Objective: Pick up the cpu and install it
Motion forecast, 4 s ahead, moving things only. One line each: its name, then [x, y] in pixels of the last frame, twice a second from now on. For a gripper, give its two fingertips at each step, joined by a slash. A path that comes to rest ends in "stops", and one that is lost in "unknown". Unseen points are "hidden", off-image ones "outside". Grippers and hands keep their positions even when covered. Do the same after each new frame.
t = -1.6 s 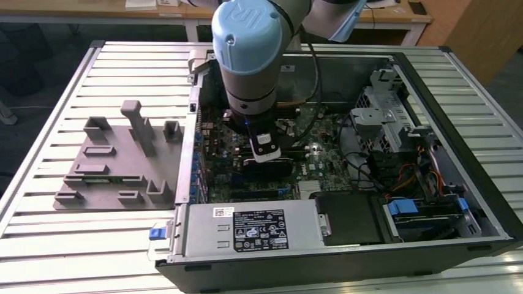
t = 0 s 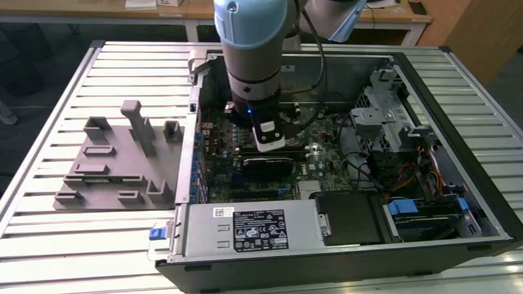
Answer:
gripper: [258, 140]/[258, 140] [262, 140]/[262, 140] [264, 139]/[263, 139] [265, 137]/[265, 137] [268, 136]/[268, 136] [271, 137]/[271, 137] [274, 134]/[274, 134] stops

